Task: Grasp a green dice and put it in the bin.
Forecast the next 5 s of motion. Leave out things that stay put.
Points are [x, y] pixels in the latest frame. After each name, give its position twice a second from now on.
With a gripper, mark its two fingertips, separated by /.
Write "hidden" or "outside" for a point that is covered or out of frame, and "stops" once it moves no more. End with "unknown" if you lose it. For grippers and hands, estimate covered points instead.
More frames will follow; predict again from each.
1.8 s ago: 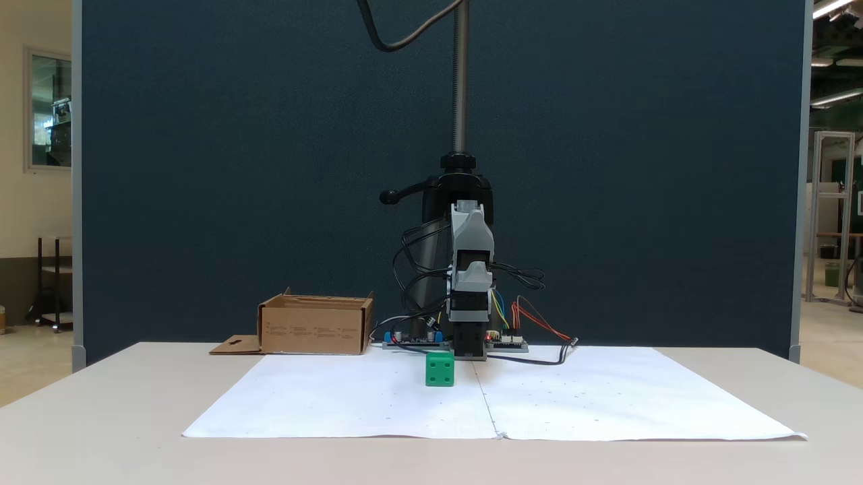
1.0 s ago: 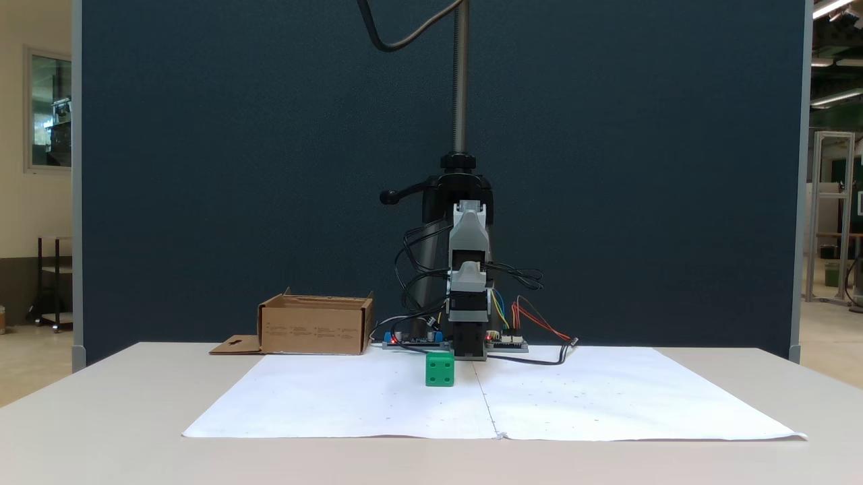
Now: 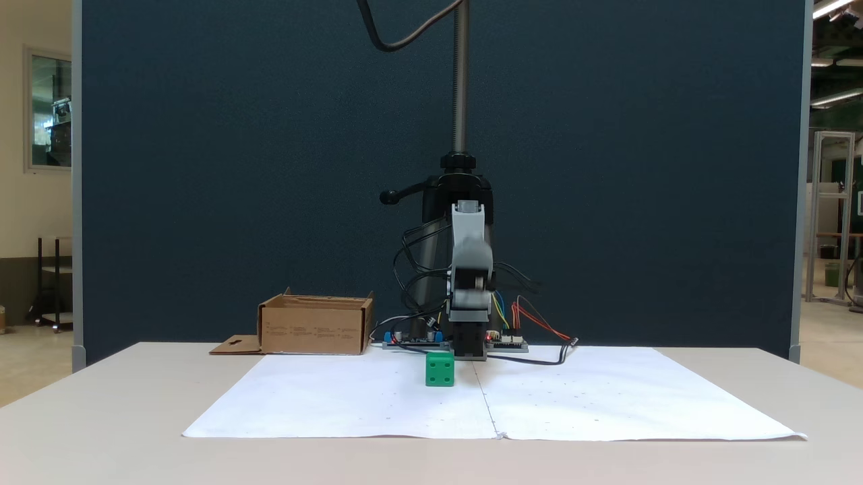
gray robot gripper: [473, 247]/[472, 296] [471, 269]/[469, 306] [481, 283]/[473, 307] [480, 286]/[469, 299] [461, 290]/[457, 293] [448, 292]/[449, 292] [447, 294]/[448, 296] [447, 306]/[449, 306] [449, 316]/[449, 315] [448, 329]/[449, 327] [444, 338]/[445, 337]

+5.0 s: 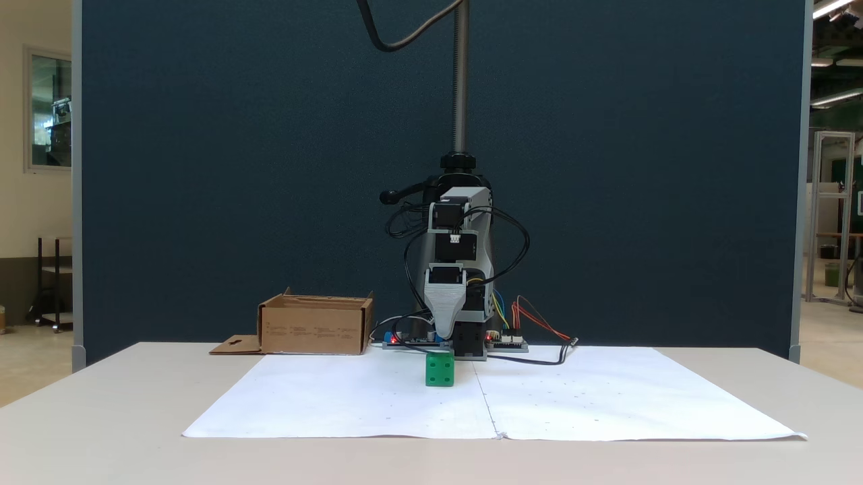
green dice: [440, 369] [440, 369] [440, 369] [440, 369] [440, 369] [440, 369] [440, 369] [440, 369] [437, 356] [406, 301] [343, 270]
gray robot gripper: [444, 338]/[445, 337] [445, 344]/[446, 342] [444, 352]/[445, 352] [442, 361]/[444, 361] [440, 371]/[443, 370] [440, 378]/[442, 375] [437, 380]/[441, 377] [437, 383]/[441, 377] [435, 371]/[439, 365] [398, 312]/[412, 310] [324, 273]/[354, 280]

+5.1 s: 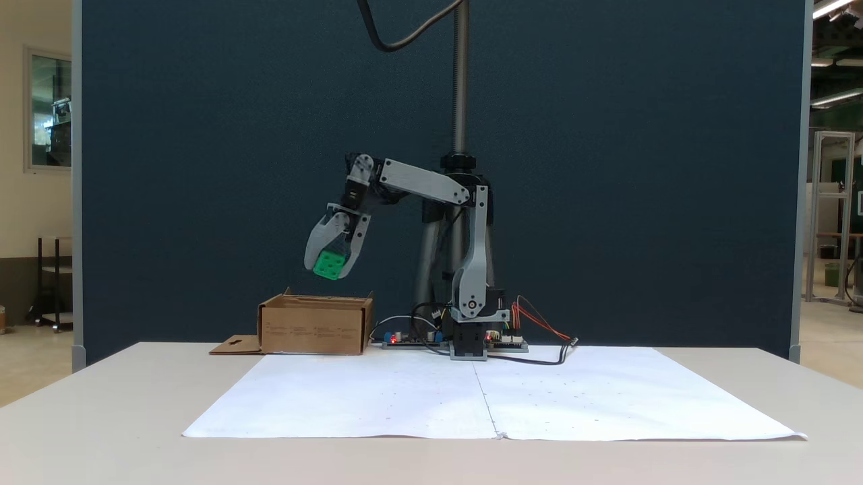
gray robot gripper: [307, 267]/[341, 276] [307, 285]/[341, 289] [285, 284]/[332, 296] [335, 228]/[366, 262] [481, 248]/[477, 283] [480, 273]/[476, 316] [478, 297]/[475, 351] [474, 287]/[475, 346] [470, 246]/[472, 303] [469, 216]/[469, 268] [469, 216]/[469, 268]

